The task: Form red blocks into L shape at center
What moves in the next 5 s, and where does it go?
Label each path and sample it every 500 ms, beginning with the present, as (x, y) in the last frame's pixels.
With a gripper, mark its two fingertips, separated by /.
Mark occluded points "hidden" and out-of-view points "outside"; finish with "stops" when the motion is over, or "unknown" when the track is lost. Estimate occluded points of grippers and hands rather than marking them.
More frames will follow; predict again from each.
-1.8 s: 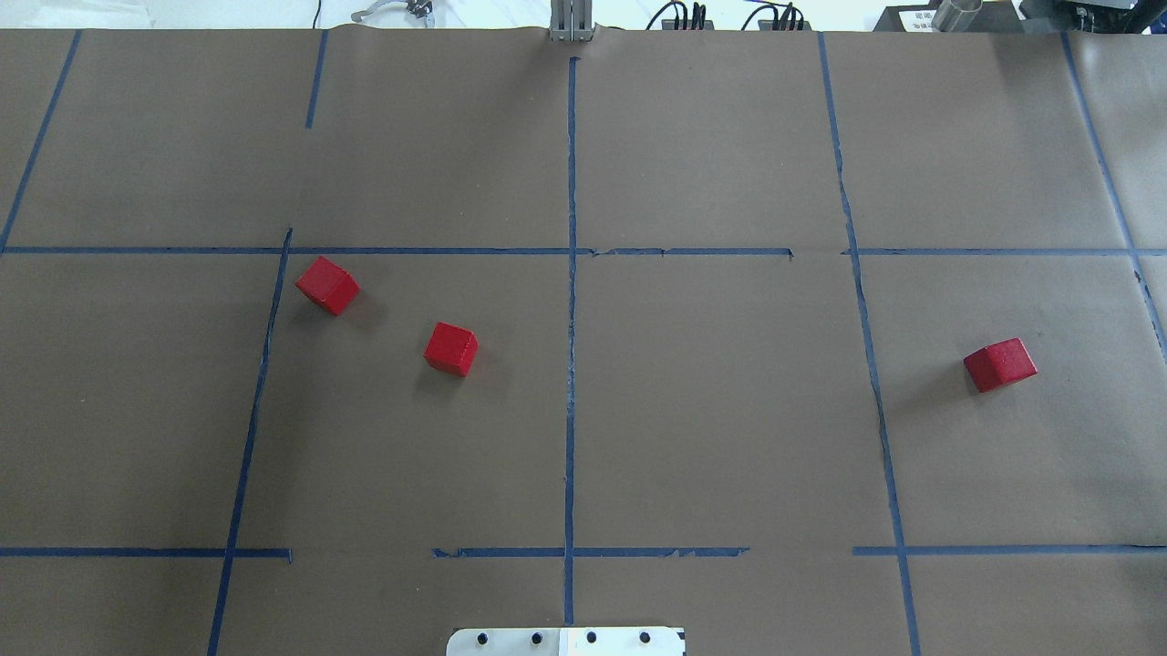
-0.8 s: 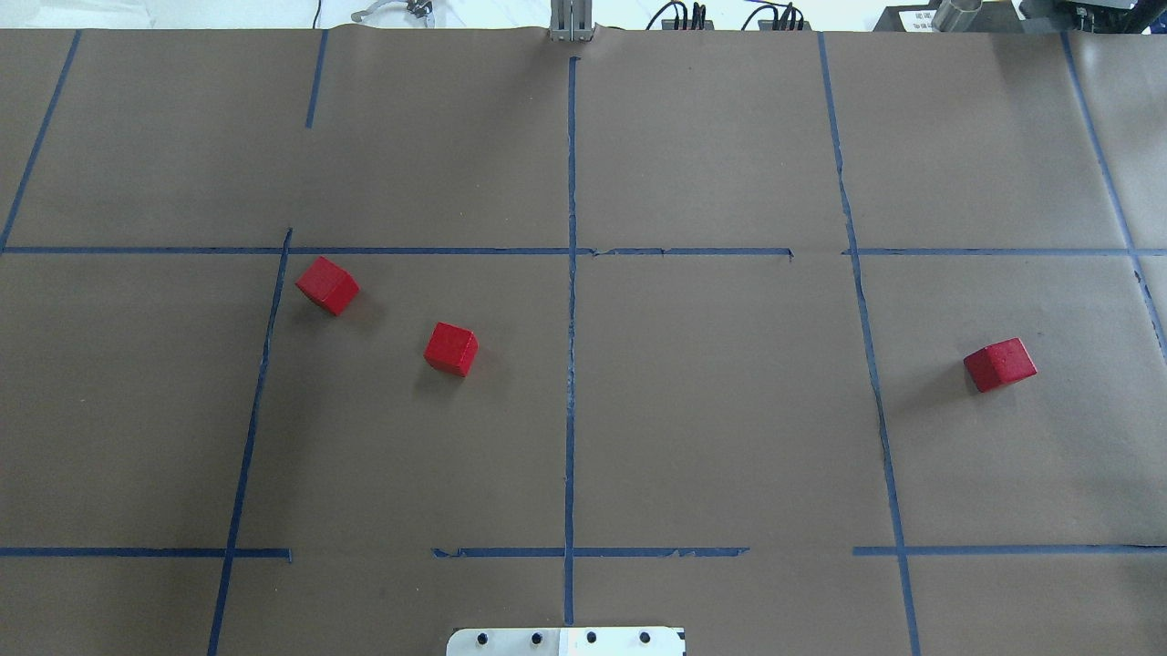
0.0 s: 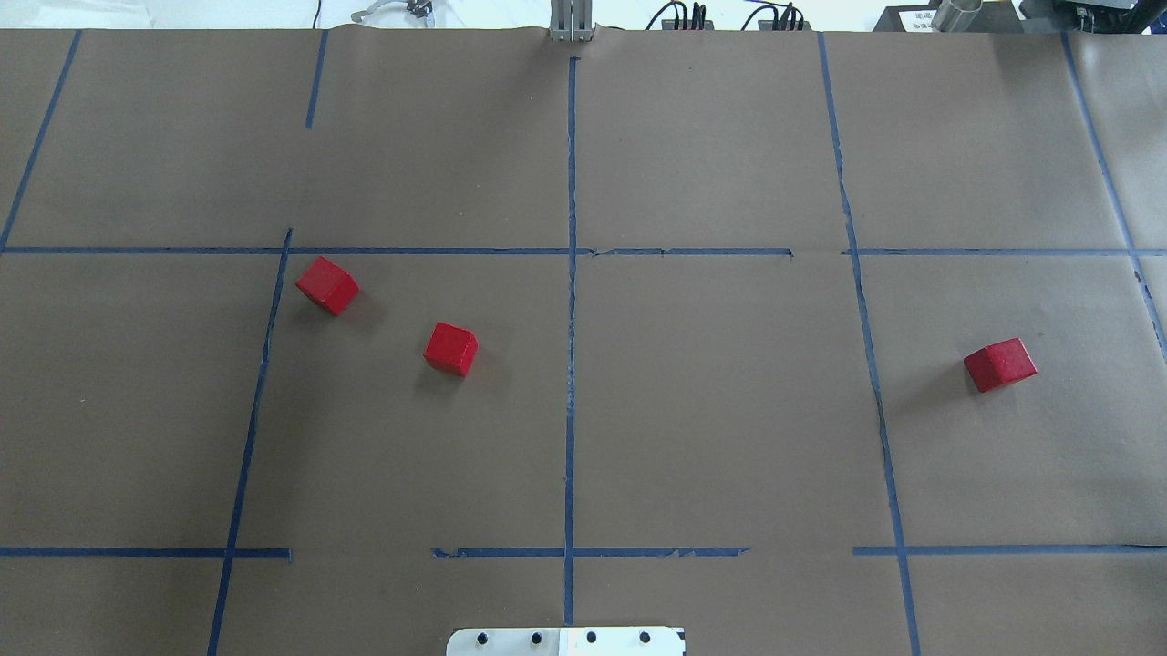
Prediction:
red cube: (1001, 364) (1001, 364) (1001, 364) (1001, 364) (1001, 364) (1001, 364) (998, 364) (945, 365) (785, 374) (639, 388) (578, 402)
robot's right gripper: outside outside (1071, 357)/(1136, 339) (1014, 367)/(1077, 346) (996, 364)/(1058, 345) (985, 372)/(1045, 354) (972, 375)/(1029, 357) (935, 361)/(971, 353) (746, 368)/(786, 369) (595, 390)/(636, 396) (560, 396)/(599, 403)

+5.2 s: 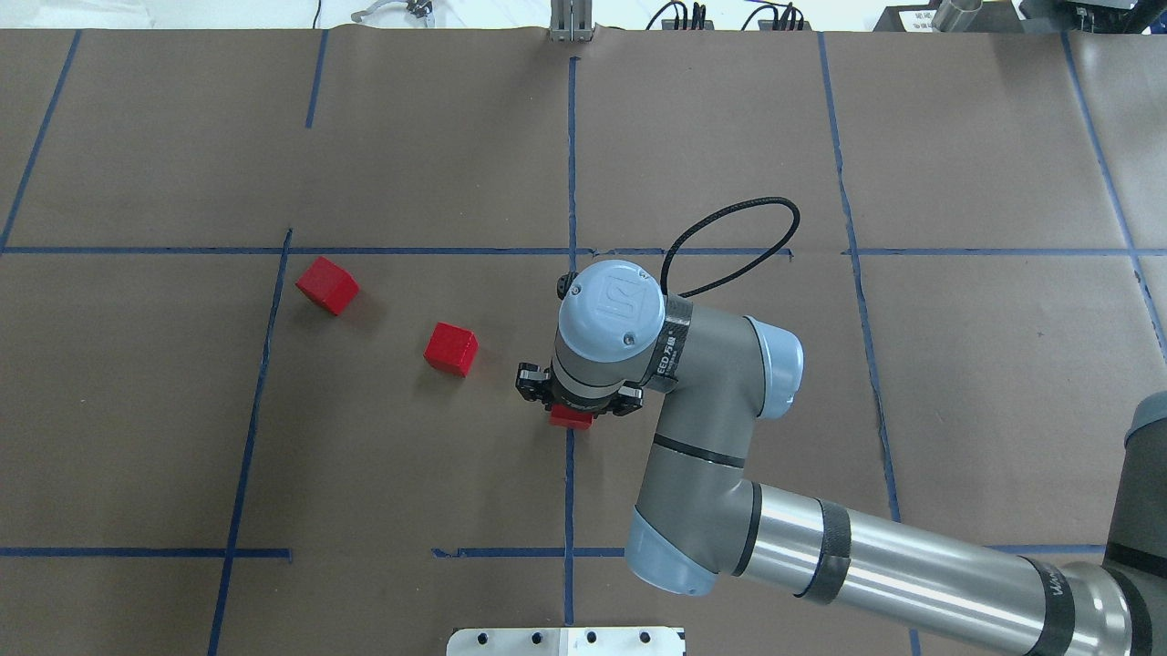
robot's left gripper: outside outside outside outside outside outside (99, 270)/(155, 283) (298, 280)/(359, 300) (390, 326)/(454, 347) (408, 334)/(471, 355) (424, 331)/(482, 351)
robot's right gripper: (556, 401)/(595, 408) (553, 411)/(593, 416) (552, 416)/(592, 421) (550, 418)/(596, 423) (536, 407)/(605, 413) (582, 372)/(657, 382) (690, 338)/(764, 346) (765, 333)/(838, 337) (794, 340)/(867, 344) stops

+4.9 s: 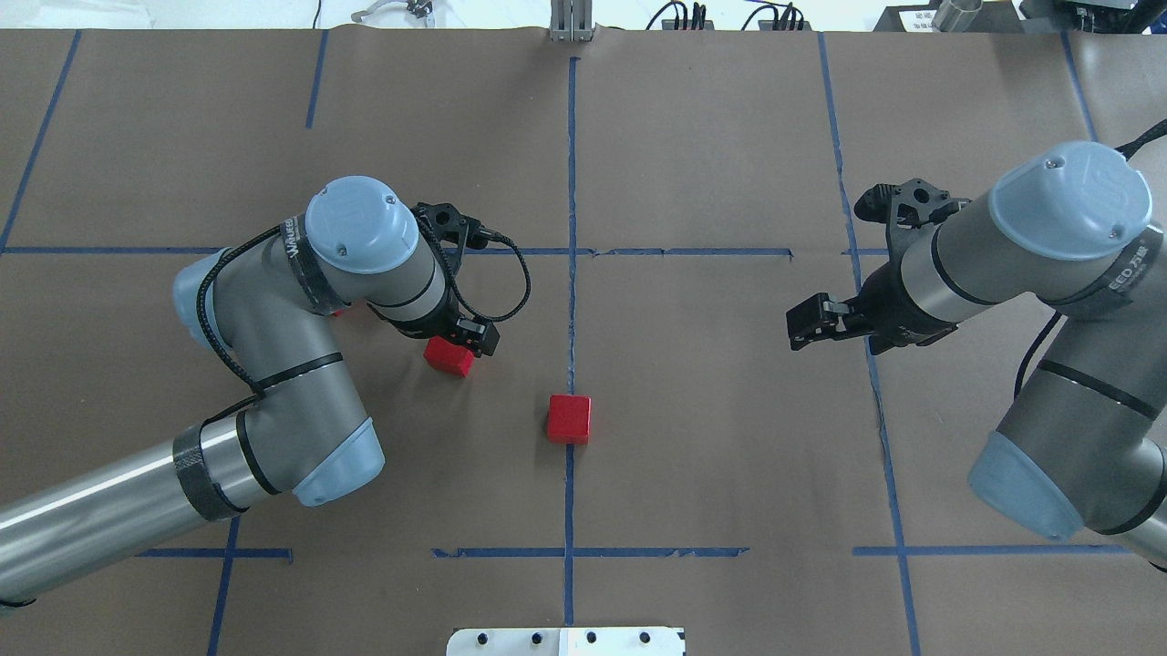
red cube: (450, 348) (452, 344) (481, 332) (555, 358) (564, 369) (570, 376) stops
robot's left gripper: (420, 331)/(481, 352) (441, 329)/(477, 342) (486, 317)/(524, 326) (537, 345)/(577, 350) (548, 366)/(588, 372) (552, 366)/(592, 371) (554, 370)/(594, 376) (554, 371)/(594, 377) (555, 371)/(595, 376) (553, 371)/(599, 377) (547, 362)/(615, 371)

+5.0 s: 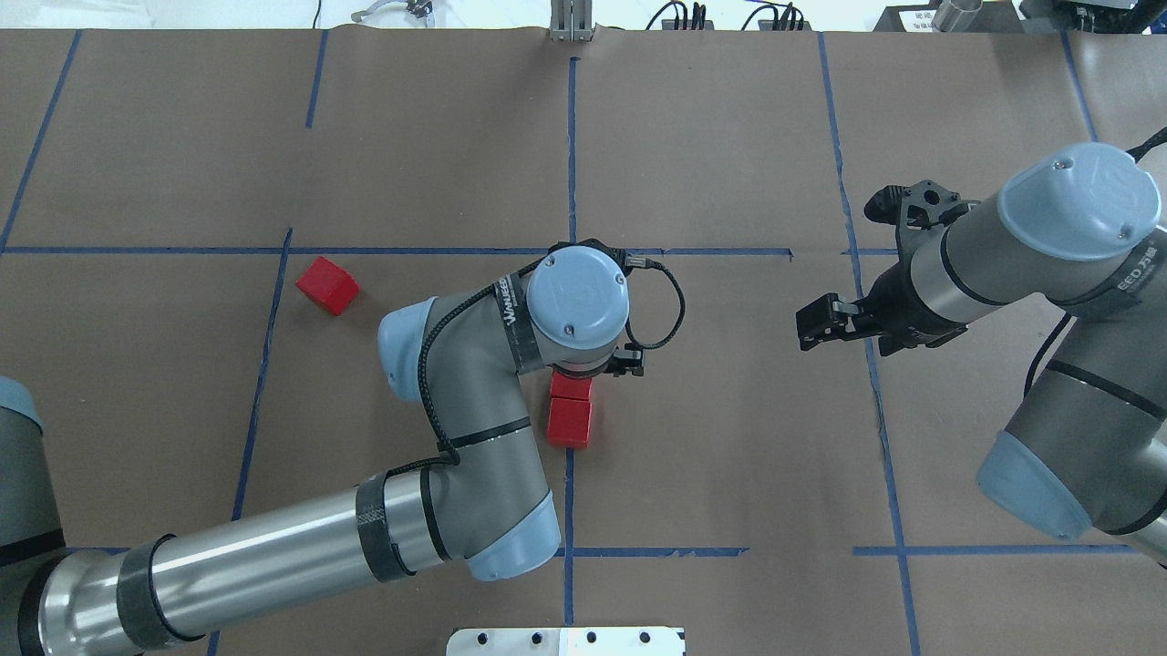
red cube: (326, 284) hidden hidden (326, 284) (326, 284) (326, 284) (333, 287) (353, 267) (402, 294) (453, 345) (489, 372)
robot's left gripper: (546, 359)/(615, 368) (470, 276)/(538, 290) (331, 222)/(390, 248) (291, 229)/(344, 259) (305, 259)/(359, 286) (309, 271)/(362, 298) (313, 275)/(360, 300) (340, 261)/(374, 275) (390, 296)/(431, 295) (448, 370)/(481, 341) (477, 393)/(494, 354)

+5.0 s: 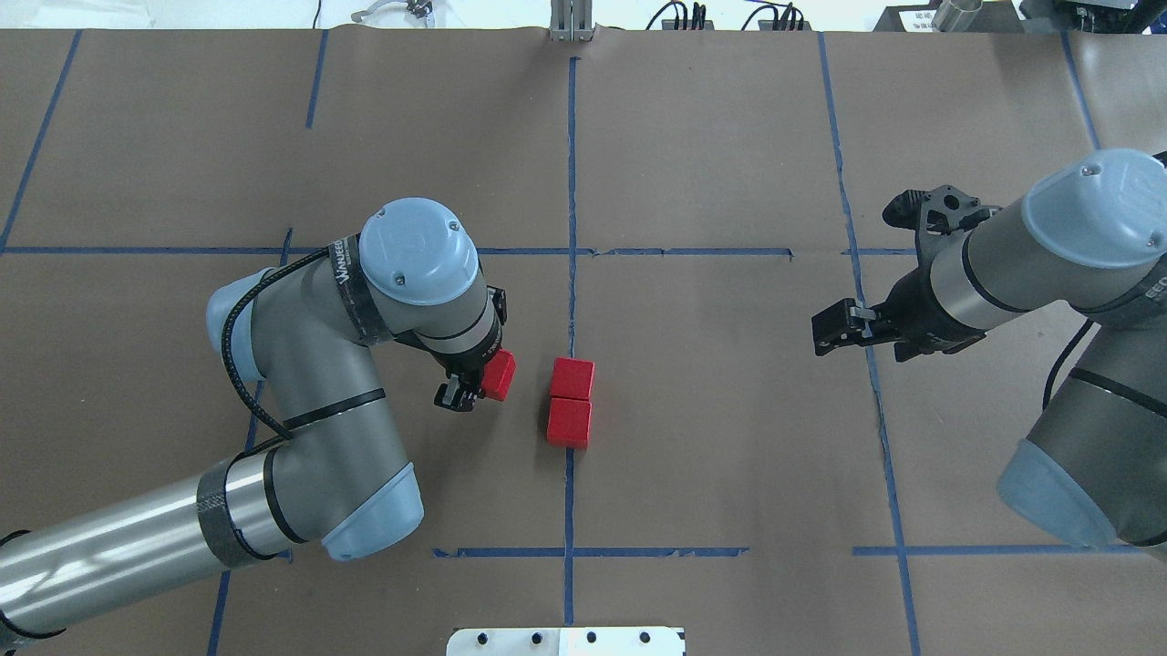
red cube: (490, 374) (494, 372) (506, 374) (519, 377) (528, 379) stops
robot's left gripper: (478, 393)/(494, 354) (492, 391)/(498, 350) (516, 385)/(519, 346) (523, 400)/(527, 360) (525, 403)/(528, 363) (526, 402)/(530, 363) (528, 401)/(532, 362) (530, 408)/(535, 351) (529, 409)/(536, 343) (482, 386)/(506, 318) (358, 343)/(407, 287)
robot's right gripper: (820, 347)/(894, 352) (821, 347)/(895, 352) (822, 349)/(896, 354) (824, 349)/(898, 355) (824, 349)/(898, 355) (824, 349)/(898, 355) (824, 349)/(898, 355) (824, 349)/(898, 355) (824, 350)/(898, 356) (832, 341)/(906, 348) (913, 301)/(987, 309)

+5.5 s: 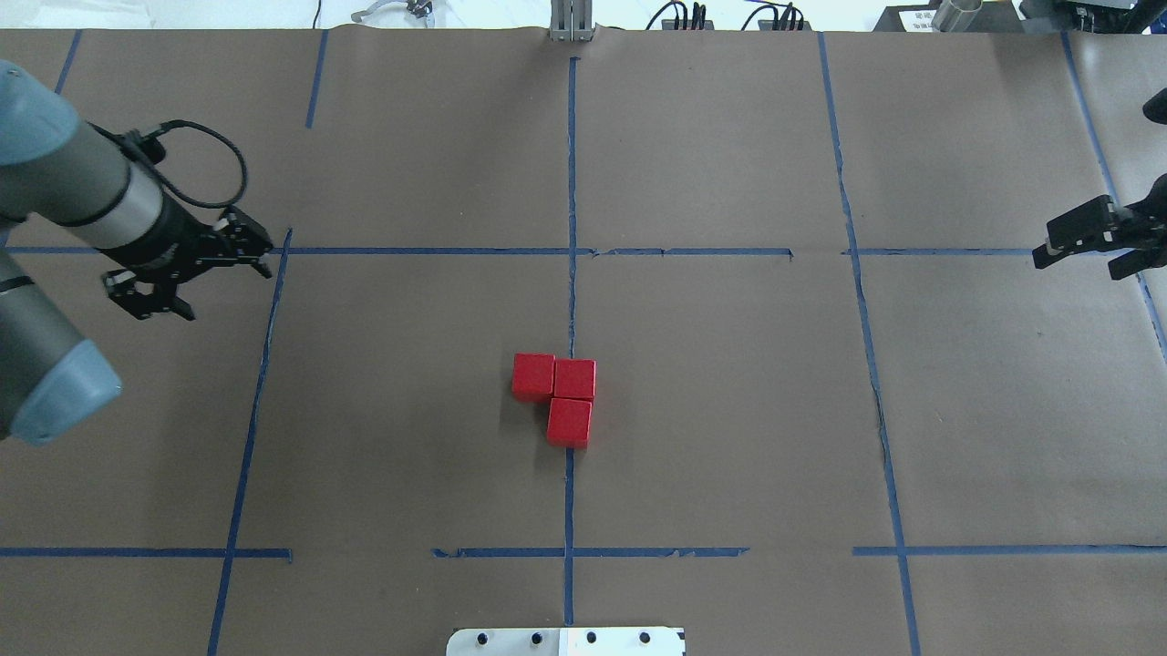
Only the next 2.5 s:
robot's left gripper: (139, 304)/(213, 272) outside outside outside outside outside
robot's right gripper: (1054, 258)/(1126, 267) (1150, 254)/outside outside outside outside outside

